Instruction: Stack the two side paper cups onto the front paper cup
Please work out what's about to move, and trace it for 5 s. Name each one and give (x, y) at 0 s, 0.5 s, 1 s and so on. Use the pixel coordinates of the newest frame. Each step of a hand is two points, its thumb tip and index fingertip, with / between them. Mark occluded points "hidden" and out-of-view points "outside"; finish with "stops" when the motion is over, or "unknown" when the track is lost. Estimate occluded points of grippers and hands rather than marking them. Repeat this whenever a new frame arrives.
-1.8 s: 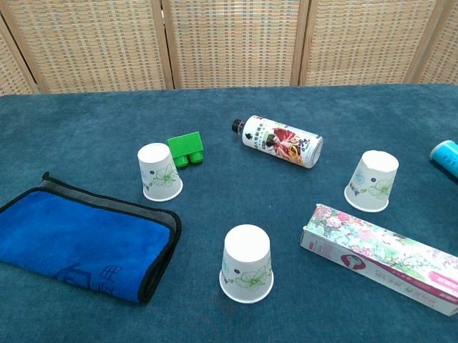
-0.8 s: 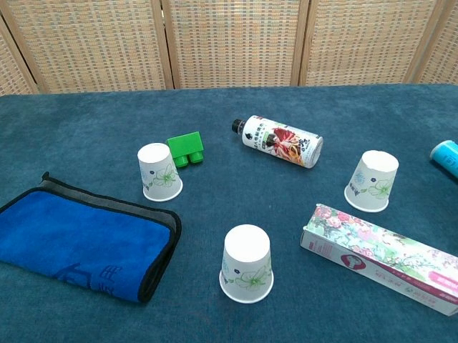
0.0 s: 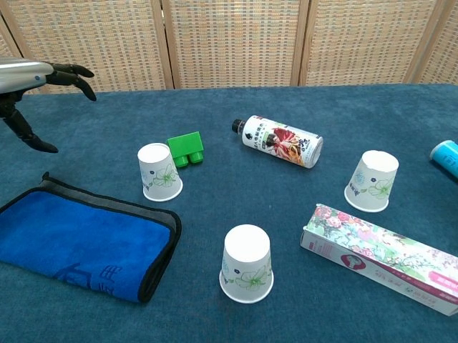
white floral paper cup: (160, 172) (160, 172) (160, 172) (157, 170) (175, 165) (215, 170) (243, 194) (238, 210) (240, 213) (242, 225) (245, 247)
left robot hand: (57, 151)/(95, 99) (104, 160)/(142, 113) (131, 173)/(162, 136) (141, 178)/(165, 147) (160, 174)/(183, 141) (196, 181)/(224, 143) (220, 204)/(255, 162) (216, 222)/(253, 177) (218, 226)/(256, 180) (213, 228)/(260, 182) (200, 221)/(257, 162)

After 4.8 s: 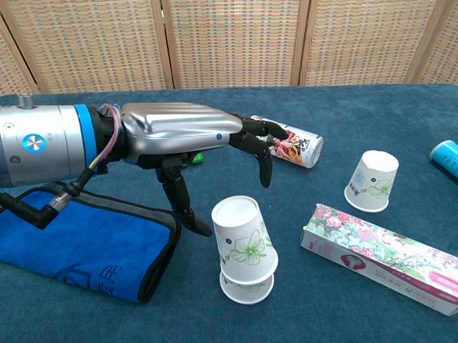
white floral paper cup: (244, 240) (246, 257) stops
white floral paper cup: (371, 182) (371, 182) (371, 182) (371, 182) (371, 182) (371, 182) (371, 184) (344, 163) (295, 169) (278, 183) (284, 194)
left robot hand: (210, 234)/(266, 186) (185, 203)/(244, 127) outside outside outside outside outside outside outside outside outside
right robot hand: outside outside outside (445, 152)/(427, 94) (381, 182)/(343, 129) (384, 181)/(356, 143) (379, 191)/(362, 161) (355, 173)/(336, 141) (309, 182)/(284, 143) (293, 199)/(267, 155) (299, 210)/(271, 163)

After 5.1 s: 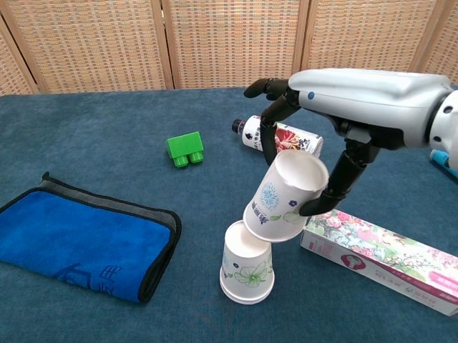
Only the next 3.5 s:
white floral paper cup: (285, 196) (273, 210) (268, 219) (255, 214) (249, 217) (243, 232) (244, 254) (245, 259)
right robot hand: (301, 212)/(272, 165) (288, 227)/(259, 180) (282, 238)/(253, 189) (269, 231)/(242, 186) (263, 235)/(235, 188) (278, 232)/(242, 171) (334, 210)/(281, 115) (436, 187)/(399, 103)

